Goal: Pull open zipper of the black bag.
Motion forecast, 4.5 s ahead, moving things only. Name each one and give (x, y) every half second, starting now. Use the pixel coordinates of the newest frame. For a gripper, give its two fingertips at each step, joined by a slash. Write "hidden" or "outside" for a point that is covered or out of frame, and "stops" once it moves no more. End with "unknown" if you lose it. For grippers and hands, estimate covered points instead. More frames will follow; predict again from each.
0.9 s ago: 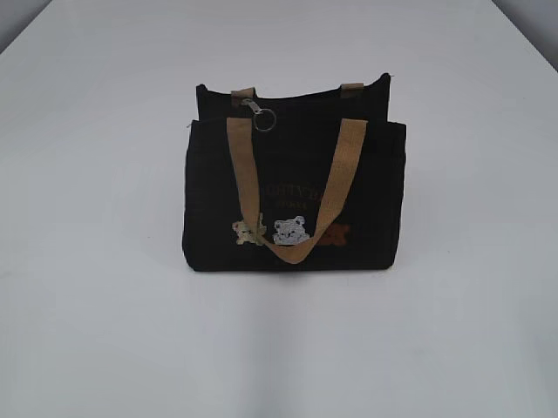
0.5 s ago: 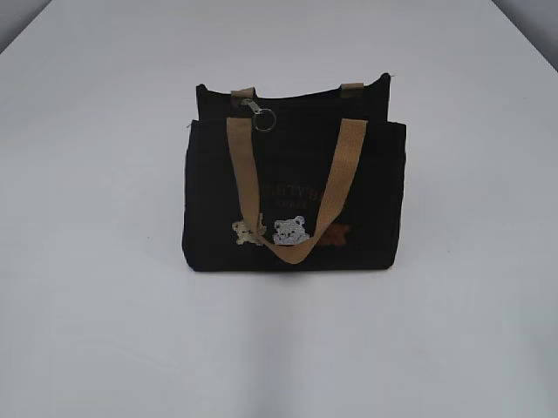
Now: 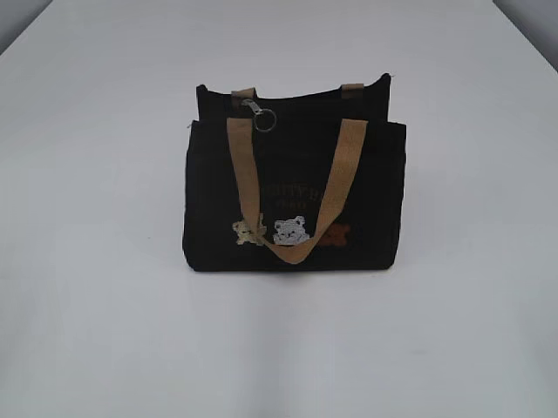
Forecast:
left gripper: outside (77, 164)/(47, 133) (208, 165)/(187, 139) (227, 165)/(213, 151) (228, 165)/(214, 152) (229, 165)/(215, 152) (198, 204)/(182, 187) outside outside outside
right gripper: outside outside outside (435, 118)/(467, 80) (262, 132)/(266, 124) (399, 108)/(395, 98) (486, 184)/(476, 171) outside outside outside

